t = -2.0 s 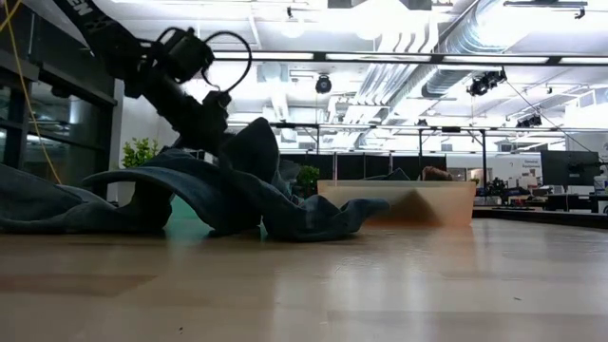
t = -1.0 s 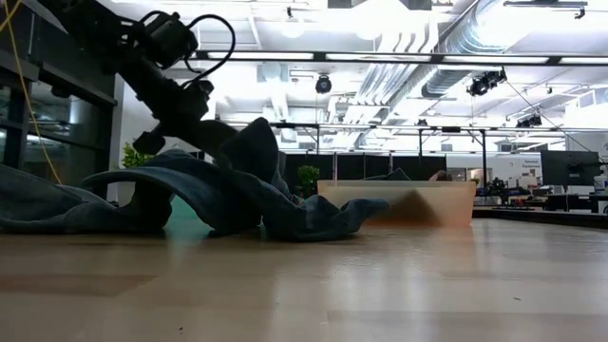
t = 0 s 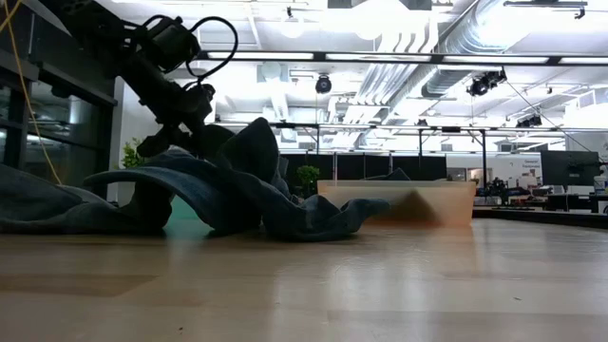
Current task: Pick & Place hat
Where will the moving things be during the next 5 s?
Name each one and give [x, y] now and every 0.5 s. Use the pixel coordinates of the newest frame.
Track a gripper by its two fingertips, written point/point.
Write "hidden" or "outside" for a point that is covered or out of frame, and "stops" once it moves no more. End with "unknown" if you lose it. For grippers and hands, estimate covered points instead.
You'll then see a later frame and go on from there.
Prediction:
robot's left gripper: [209, 145]/[202, 154] [201, 120]/[190, 138] [193, 109]/[188, 126] [209, 125]/[208, 131] [218, 110]/[218, 110] [213, 100]/[213, 100] [225, 115]/[225, 115] [232, 137]/[232, 137] [236, 133]/[236, 133] stops
robot's right gripper: outside outside outside [421, 15]/[412, 20] [398, 54]/[391, 59] [378, 85]/[377, 101] [399, 108]/[407, 139] [404, 122]/[417, 156] [362, 150]/[380, 187] [368, 186]/[393, 217] [355, 193]/[381, 222]

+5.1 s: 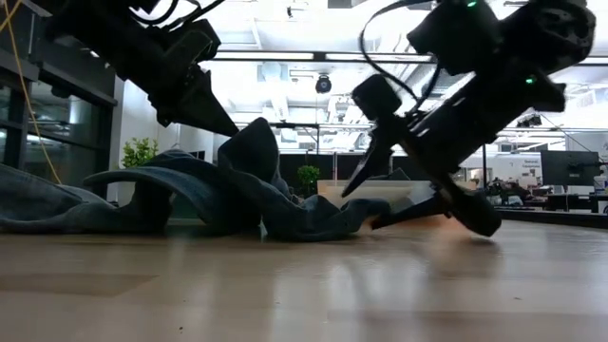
dark denim cap: [290, 190] [273, 190] [289, 181] [327, 165] [368, 131] [421, 78] [451, 35] [445, 10] [426, 0] [421, 0] [416, 2]
robot's left gripper: [236, 133]/[236, 133] [232, 138]/[232, 138] [232, 139]/[232, 139] [234, 136]/[234, 136] [244, 122]/[244, 122] [260, 97]/[260, 96] [301, 99]/[306, 72] [325, 96]/[322, 66] [363, 86]/[359, 54] [366, 87]/[363, 55] [365, 83]/[360, 50]
robot's right gripper: [344, 196]/[370, 226] [332, 201]/[348, 219] [329, 199]/[329, 200] [366, 132]/[366, 132] [404, 71]/[404, 71] [460, 17]/[460, 17] outside outside outside outside outside

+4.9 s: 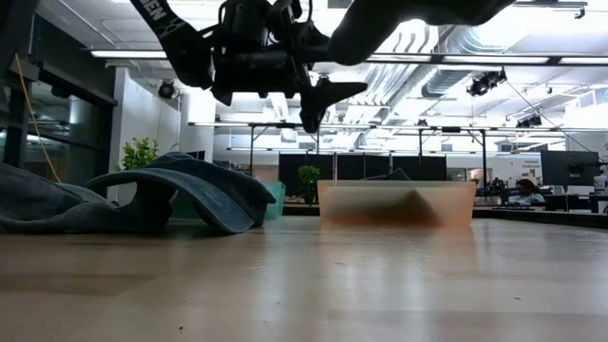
dark denim cap: [418, 0] [410, 10] [409, 21] [413, 34] [416, 46] [416, 65] [412, 93] [407, 122] [408, 140] [402, 154] [394, 159]
robot's left gripper: [366, 85]/[361, 53] [363, 77]/[354, 42] [363, 74]/[358, 51] [362, 67]/[362, 66] [364, 69]/[364, 68] [363, 82]/[363, 81] [349, 97]/[349, 97] [369, 121]/[370, 121] [375, 133]/[375, 133] [372, 138]/[372, 138] [363, 145]/[363, 145]
robot's right gripper: outside outside outside outside outside/[412, 6] outside outside outside [468, 10]/[472, 14] stops

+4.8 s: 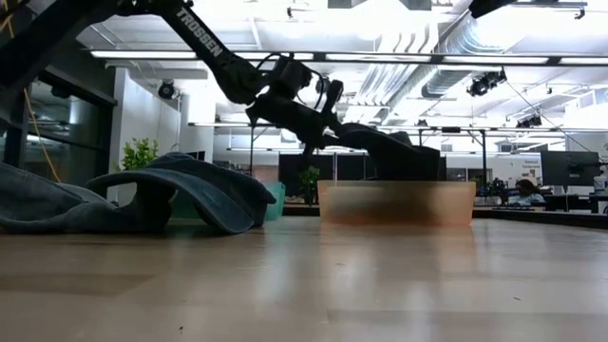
dark denim cap: [393, 160] [395, 157] [397, 154] [398, 153] [392, 159] [387, 164] [381, 171] [375, 182] [378, 186] [383, 187] [385, 187]
robot's left gripper: [362, 145]/[362, 145] [363, 145]/[363, 144] [369, 137]/[369, 137] [368, 139]/[370, 137] [362, 151]/[369, 137] [356, 159]/[371, 138] [330, 169]/[350, 155] [316, 171]/[335, 164] [332, 166]/[332, 166] [344, 160]/[344, 160] [335, 165]/[335, 165]
robot's right gripper: [471, 11]/[473, 17] [471, 11]/[473, 17] [471, 12]/[473, 17] [471, 12]/[473, 17] [474, 13]/[475, 19] [475, 15]/[477, 21] [475, 15]/[477, 21] [475, 15]/[477, 21] [475, 15]/[477, 21] [476, 16]/[478, 22] [487, 26]/[488, 30]

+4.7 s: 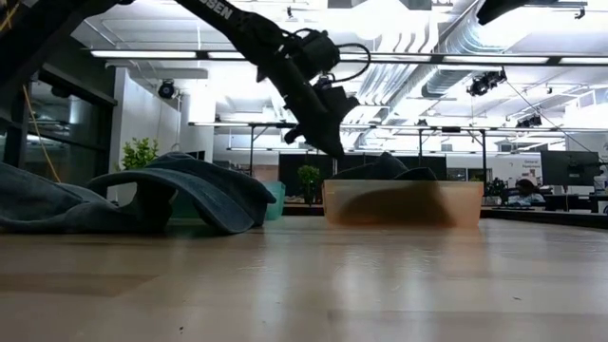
dark cap with stitched brim: [190, 191] [190, 191] [190, 191] [190, 191] [190, 191] [190, 191] [190, 191] [190, 191] [190, 191] [198, 193] [206, 188]
robot's left gripper: [343, 158]/[343, 158] [338, 153]/[338, 153] [307, 96]/[307, 96] [251, 71]/[251, 71] [187, 88]/[187, 88] [168, 74]/[168, 74] [142, 140]/[142, 140] [148, 149]/[131, 167] [169, 166]/[144, 199] [187, 164]/[168, 200] [189, 171]/[187, 175]
robot's right gripper: [479, 18]/[480, 24] [487, 26]/[489, 31] [490, 27]/[491, 32] stops

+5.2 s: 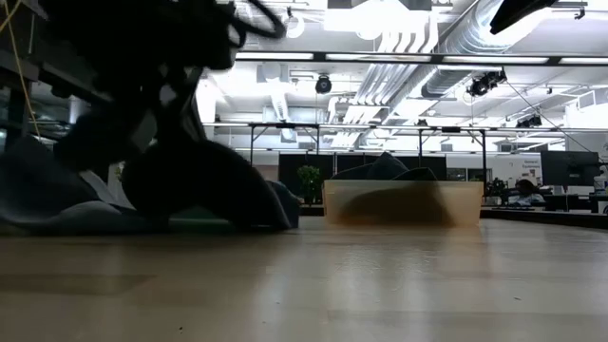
dark cap with stitched brim: [209, 185] [239, 150] [268, 114] [291, 88] [284, 88] [273, 81] [323, 66] [371, 28] [386, 32] [386, 29] [405, 32]
robot's left gripper: [200, 155]/[200, 156] [240, 44]/[240, 45] outside [286, 19]/[286, 20] outside outside outside outside [310, 18]/[311, 17] [329, 32]/[329, 32] [349, 33]/[349, 31]
robot's right gripper: [493, 28]/[493, 33] [493, 27]/[493, 33] [505, 34]/[502, 39] [507, 36]/[504, 41] [510, 37]/[507, 42] [515, 55]/[510, 59] [511, 85]/[506, 86] [482, 85]/[480, 88] [456, 78]/[457, 80] [425, 26]/[427, 31] [401, 33]/[407, 37]

